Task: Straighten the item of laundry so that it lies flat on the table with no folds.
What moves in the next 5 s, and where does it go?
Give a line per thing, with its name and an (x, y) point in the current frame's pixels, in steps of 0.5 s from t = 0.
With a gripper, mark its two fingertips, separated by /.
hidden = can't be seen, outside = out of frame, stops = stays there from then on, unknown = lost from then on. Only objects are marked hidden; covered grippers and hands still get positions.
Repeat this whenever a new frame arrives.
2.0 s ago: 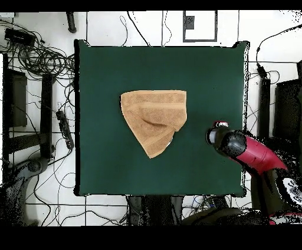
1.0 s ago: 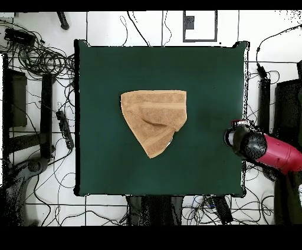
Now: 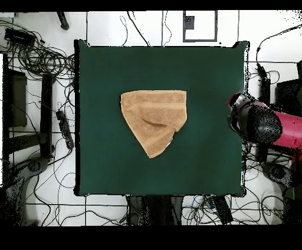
gripper: (240, 97)/(249, 103) (223, 92)/(233, 97) (203, 87)/(213, 91) (183, 84)/(193, 88) (166, 84)/(177, 88) (158, 93)/(168, 95) (149, 104)/(157, 107) (139, 105)/(147, 109) (135, 99)/(143, 103) (135, 90)/(143, 94) (136, 85)/(144, 89)

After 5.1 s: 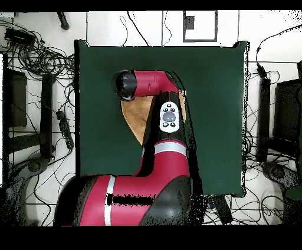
gripper: (136, 84)/(144, 88) (129, 84)/(137, 89) (126, 84)/(134, 89) (127, 80)/(135, 86) (136, 61)/(145, 69) (160, 61)/(169, 70) (174, 75)/(182, 84) (177, 86)/(184, 94) (175, 95)/(183, 103) stops

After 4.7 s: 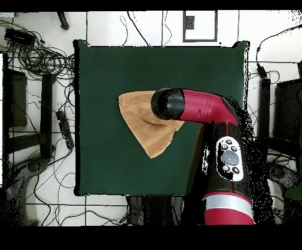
tan towel: (152, 117) (152, 117) (152, 117) (152, 117) (153, 116) (154, 114) (156, 111) (159, 106) (169, 94) (198, 82) (204, 81)
gripper: (175, 95)/(182, 102) (175, 95)/(182, 102) (175, 97)/(182, 103) (178, 96)/(184, 102) (179, 93)/(186, 99) (180, 89)/(187, 95) (182, 84)/(186, 88) (186, 80)/(186, 80) (202, 72)/(202, 72) (235, 68)/(235, 68) (245, 59)/(255, 62)

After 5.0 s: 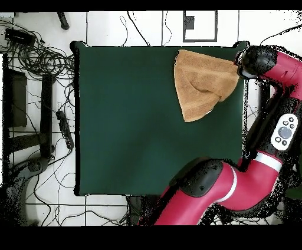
gripper: (245, 59)/(255, 62) (244, 56)/(254, 59) (241, 51)/(251, 54) (229, 49)/(240, 52) (210, 51)/(222, 53) (193, 57)/(205, 60) (190, 56)/(201, 60) (189, 58)/(199, 61) (179, 79)/(188, 82) (171, 99)/(179, 102) (181, 105)/(190, 108)

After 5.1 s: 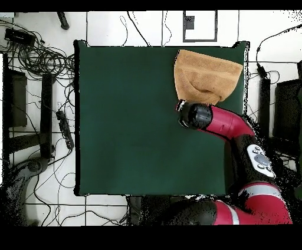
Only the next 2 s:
gripper: (183, 105)/(191, 108) (201, 104)/(209, 108) (197, 106)/(205, 110) (188, 108)/(196, 112) (185, 108)/(193, 112)

